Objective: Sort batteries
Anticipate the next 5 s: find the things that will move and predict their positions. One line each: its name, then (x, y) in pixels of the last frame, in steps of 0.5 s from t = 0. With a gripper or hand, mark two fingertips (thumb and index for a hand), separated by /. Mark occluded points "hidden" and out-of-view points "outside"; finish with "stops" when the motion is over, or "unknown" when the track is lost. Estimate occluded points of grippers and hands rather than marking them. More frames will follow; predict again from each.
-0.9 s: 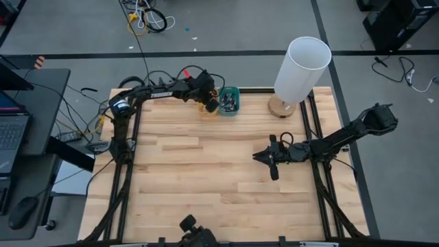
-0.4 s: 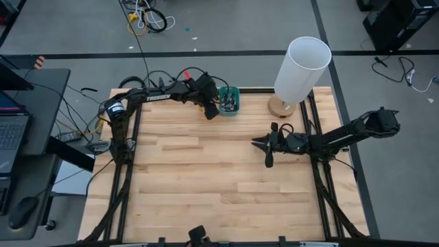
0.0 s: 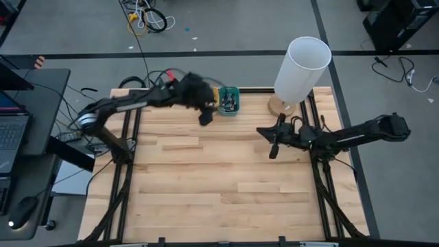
robot's left gripper: (217, 101)/(219, 109) (194, 124)/(195, 133) (181, 128)/(181, 138) (178, 130)/(178, 139) (179, 133)/(179, 141) (176, 140)/(176, 140) stops
robot's right gripper: (256, 131)/(256, 130) (265, 125)/(265, 125) (269, 121)/(269, 121) (272, 126)/(272, 126) (273, 130)/(273, 130) (274, 130)/(274, 130) (276, 128)/(276, 128) (276, 132)/(276, 132) stops

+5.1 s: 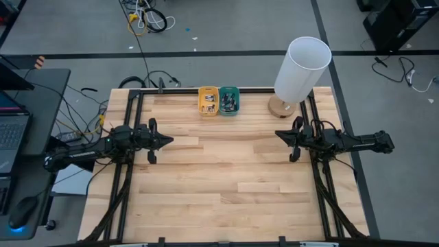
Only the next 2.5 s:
human hand: outside outside (2, 222)/(20, 209) (3, 220)/(21, 206) (4, 219)/(22, 203) (5, 218)/(23, 200)

